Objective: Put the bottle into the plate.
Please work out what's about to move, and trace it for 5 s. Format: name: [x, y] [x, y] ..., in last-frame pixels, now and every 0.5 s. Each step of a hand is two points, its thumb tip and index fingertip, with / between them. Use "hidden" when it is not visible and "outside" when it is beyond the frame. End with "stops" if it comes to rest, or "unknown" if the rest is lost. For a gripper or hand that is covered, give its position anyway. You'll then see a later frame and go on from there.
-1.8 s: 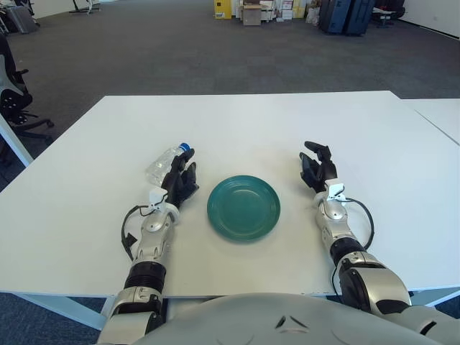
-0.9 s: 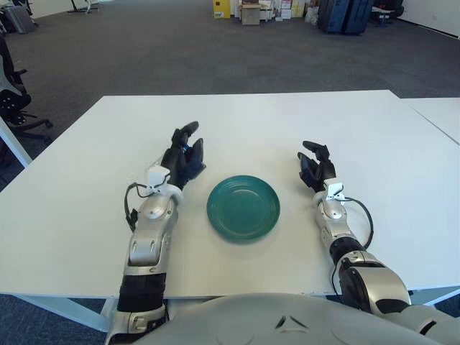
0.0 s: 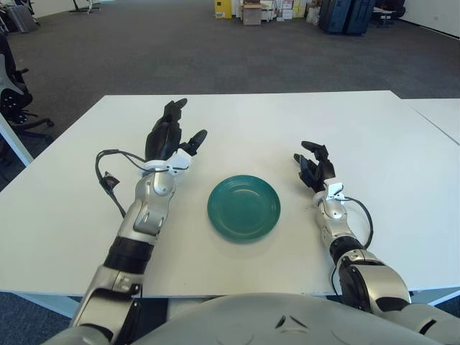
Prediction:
clear plastic bottle with blue cap: hidden hidden hidden hidden [162, 166] [156, 169] [150, 171] [147, 171] [147, 170] [147, 168] [153, 169]
left robot hand: [206, 132]/[185, 100] [206, 152]/[190, 114] [203, 162]/[190, 127] [201, 162]/[183, 129] [195, 162]/[175, 131] [186, 164]/[163, 135] [180, 166]/[155, 138] [176, 168]/[151, 140] [174, 169]/[154, 142] [172, 172]/[159, 145] [176, 176]/[166, 147]
right robot hand: [295, 155]/[302, 143] [293, 155]/[302, 143] [293, 155]/[301, 143] [292, 156]/[300, 143] [292, 156]/[300, 143] [292, 156]/[300, 144] [292, 156]/[300, 144] [291, 157]/[299, 144] [291, 159]/[300, 145] [290, 161]/[298, 146] [287, 163]/[296, 148]

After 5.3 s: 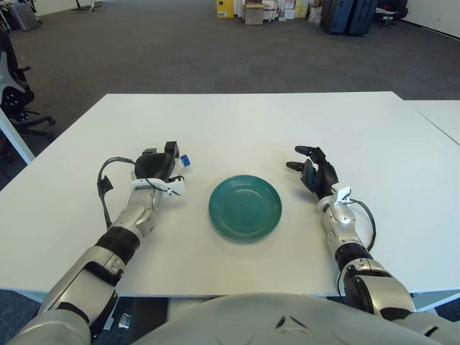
clear plastic bottle with blue cap: [160, 170] [168, 155] [178, 144] [200, 151] [220, 174] [228, 186] [231, 190] [237, 193] [244, 194] [252, 196] [264, 197]
left robot hand: [182, 178]/[175, 148] [192, 164]/[186, 132] [204, 153]/[200, 120] [226, 163]/[224, 128] [241, 188]/[245, 153] [246, 201]/[252, 168] [248, 208]/[255, 173] [250, 210]/[258, 173] [250, 208]/[263, 169] [251, 206]/[267, 165] [249, 207]/[269, 157]

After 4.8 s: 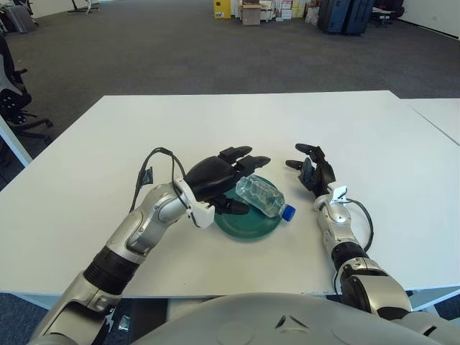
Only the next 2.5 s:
left robot hand: [249, 209]/[270, 160] [249, 204]/[268, 154] [233, 165]/[244, 127] [212, 132]/[208, 119] [203, 154]/[199, 142] [198, 158]/[195, 147]

